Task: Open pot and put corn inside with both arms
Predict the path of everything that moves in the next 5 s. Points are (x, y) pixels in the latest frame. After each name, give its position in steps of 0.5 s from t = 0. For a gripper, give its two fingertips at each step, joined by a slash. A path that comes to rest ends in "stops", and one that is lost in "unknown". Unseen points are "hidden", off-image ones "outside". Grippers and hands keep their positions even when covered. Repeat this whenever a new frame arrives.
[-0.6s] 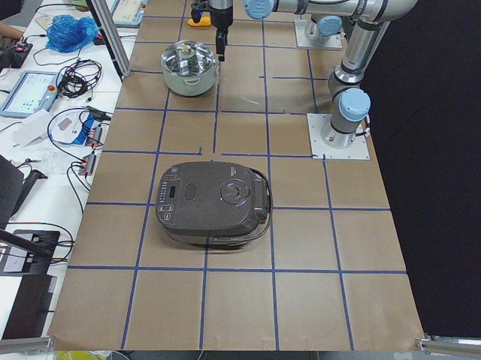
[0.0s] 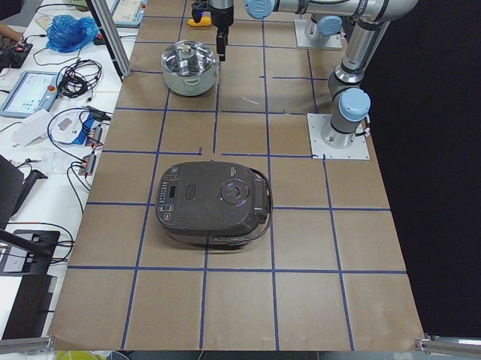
glass pot lid: (188, 58) (188, 58) (188, 58) (188, 58) (188, 58) (188, 58) (187, 69) (187, 82) (186, 94) (187, 117) (187, 128)
left gripper: (222, 61)/(222, 54) (210, 57)/(210, 50) (198, 53)/(199, 47) (187, 49)/(187, 43) (185, 53)/(186, 47) (183, 57)/(185, 51) (182, 68)/(184, 62) (181, 80)/(183, 75) (180, 92)/(181, 87) (181, 115)/(182, 110) (181, 126)/(182, 121)
right gripper: outside outside outside outside outside outside outside outside outside (182, 43)/(182, 39) (185, 53)/(185, 48)

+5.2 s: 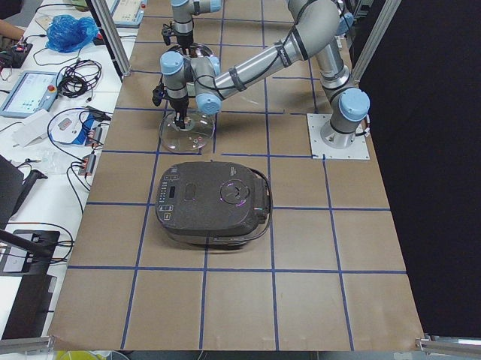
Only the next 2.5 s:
left gripper: (180, 128)/(182, 123) (180, 130)/(181, 124) (184, 118)/(185, 111) (196, 101)/(196, 94) (209, 83)/(209, 76) (223, 65)/(223, 58)
right gripper: (186, 58)/(186, 52) (189, 60)/(189, 55) (190, 37)/(190, 32) outside outside outside

